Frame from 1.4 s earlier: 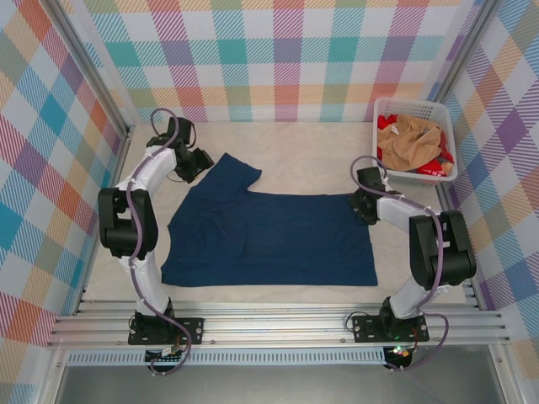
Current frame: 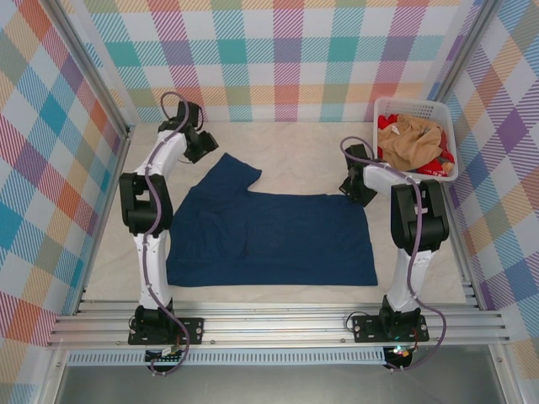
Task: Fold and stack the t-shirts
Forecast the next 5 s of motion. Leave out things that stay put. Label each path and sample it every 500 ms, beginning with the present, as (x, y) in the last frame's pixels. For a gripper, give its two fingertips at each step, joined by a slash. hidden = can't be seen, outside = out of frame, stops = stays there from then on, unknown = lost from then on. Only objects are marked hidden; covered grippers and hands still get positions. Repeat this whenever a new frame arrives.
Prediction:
navy blue t-shirt: (263, 231) (263, 231) (263, 231) (263, 232) (265, 239) (267, 247) (269, 253) stops
robot's left gripper: (203, 156)/(213, 149) (218, 155)/(231, 151) (220, 155)/(229, 152) (221, 158)/(222, 157) (198, 172)/(198, 172) (174, 220)/(175, 220) (168, 252)/(168, 252) (170, 265)/(170, 265) (164, 269)/(174, 260) (180, 236)/(186, 230) (170, 226)/(174, 221)
robot's right gripper: (356, 197)/(356, 197) (353, 197)/(353, 197) (352, 198)/(352, 198) (350, 195)/(350, 195) (353, 189)/(353, 189) (365, 218)/(365, 218) (370, 227)/(370, 227) (370, 234)/(370, 234) (372, 236)/(384, 243) (355, 226)/(360, 230) (347, 231)/(351, 233)

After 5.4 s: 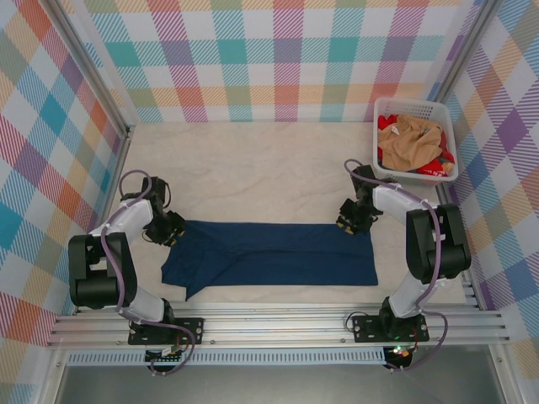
navy blue t-shirt: (268, 255) (268, 255) (268, 255) (268, 255) (271, 252) (276, 248) (282, 242) (292, 229) stops
robot's left gripper: (175, 240)/(180, 235) (176, 242)/(182, 237) (181, 238)/(181, 238) (177, 241)/(177, 241) (173, 251)/(176, 248) (195, 224)/(200, 220) (221, 219)/(225, 217) (211, 218)/(221, 212) (210, 241)/(220, 236) (214, 235)/(219, 232) (213, 234)/(221, 230)
robot's right gripper: (341, 225)/(346, 229) (333, 224)/(339, 229) (332, 224)/(338, 229) (332, 226)/(338, 230) (334, 226)/(340, 230) (320, 228)/(326, 231) (338, 215)/(341, 218) (337, 201)/(346, 205) (317, 208)/(326, 214) stops

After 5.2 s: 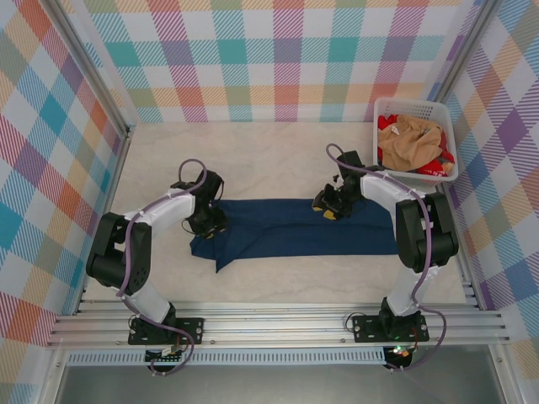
robot's left gripper: (213, 234)/(220, 230) (216, 233)/(223, 230) (217, 232)/(217, 232) (216, 211)/(216, 211) (213, 204)/(213, 204) (215, 205)/(227, 200) (234, 209)/(246, 207) (238, 215)/(238, 215) (239, 243)/(243, 241) (245, 229)/(250, 226) (246, 250)/(248, 249)
robot's right gripper: (315, 209)/(324, 215) (315, 210)/(324, 215) (316, 213)/(324, 219) (316, 213)/(324, 218) (316, 213)/(324, 218) (317, 209)/(325, 214) (310, 202)/(319, 208) (311, 205)/(319, 211) (312, 209)/(320, 214) (321, 210)/(328, 215) (328, 209)/(335, 213)

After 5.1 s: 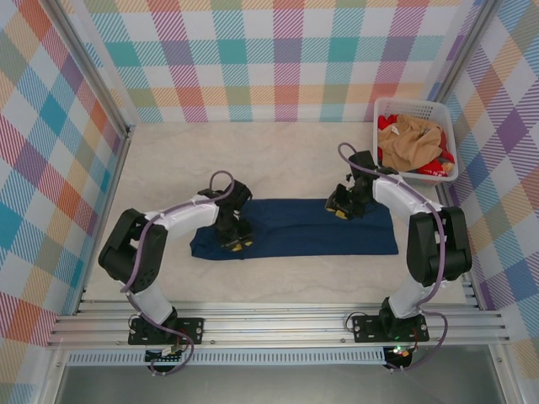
navy blue t-shirt: (293, 228) (292, 223) (281, 217) (279, 216) (279, 216) (279, 214) (278, 214) (278, 216) (278, 214) (278, 205) (280, 202)
robot's left gripper: (240, 247)/(247, 244) (233, 232)/(238, 228) (251, 158)/(257, 152) (237, 154)/(244, 146) (254, 211)/(260, 205) (253, 202)/(260, 196) (253, 207)/(259, 200) (247, 200)/(255, 193) (250, 170)/(256, 164) (263, 153)/(267, 147) (249, 161)/(249, 160)
robot's right gripper: (330, 209)/(337, 213) (350, 221)/(357, 225) (293, 260)/(302, 265) (292, 197)/(301, 202) (284, 190)/(290, 193) (300, 195)/(306, 199) (283, 191)/(290, 196) (287, 185)/(295, 190) (281, 163)/(285, 166) (292, 146)/(295, 151) (296, 140)/(300, 146)

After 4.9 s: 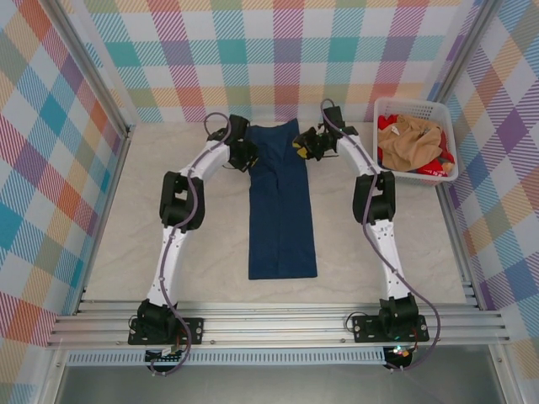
navy blue t-shirt: (280, 202) (280, 202) (280, 202) (280, 202) (277, 199) (274, 196) (271, 191) (269, 184) stops
robot's left gripper: (253, 161)/(254, 160) (237, 170)/(242, 165) (245, 279)/(257, 275) (257, 274)/(260, 272) (256, 285)/(256, 285) (249, 288)/(249, 287) (245, 219)/(245, 219) (248, 189)/(248, 189) (235, 199)/(243, 193) (238, 234)/(246, 225) (244, 228)/(245, 227)
robot's right gripper: (295, 145)/(299, 151) (308, 152)/(313, 157) (317, 266)/(327, 271) (310, 271)/(319, 275) (309, 279)/(309, 279) (308, 285)/(308, 285) (296, 226)/(296, 226) (295, 184)/(295, 184) (296, 184)/(307, 191) (293, 228)/(304, 235) (292, 221)/(295, 223)

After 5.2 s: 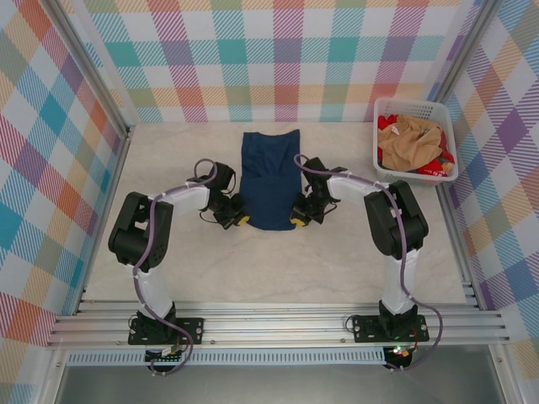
navy blue t-shirt: (270, 181) (278, 206) (285, 223) (287, 210) (287, 205) (287, 205) (286, 205) (269, 203) (242, 198) (233, 197) (224, 184)
robot's left gripper: (246, 220)/(247, 220) (249, 267)/(250, 267) (261, 239)/(261, 239) (262, 188)/(263, 188) (252, 175)/(257, 168) (256, 193)/(265, 185) (251, 208)/(258, 203) (207, 193)/(215, 187) (226, 202)/(235, 193) (243, 222)/(250, 207) (246, 213)/(250, 199)
robot's right gripper: (295, 222)/(295, 222) (302, 269)/(302, 269) (309, 250)/(309, 250) (313, 196)/(313, 196) (305, 154)/(314, 167) (317, 182)/(324, 189) (309, 201)/(313, 204) (265, 195)/(269, 199) (290, 197)/(290, 197) (307, 206)/(308, 207) (309, 209)/(309, 209)

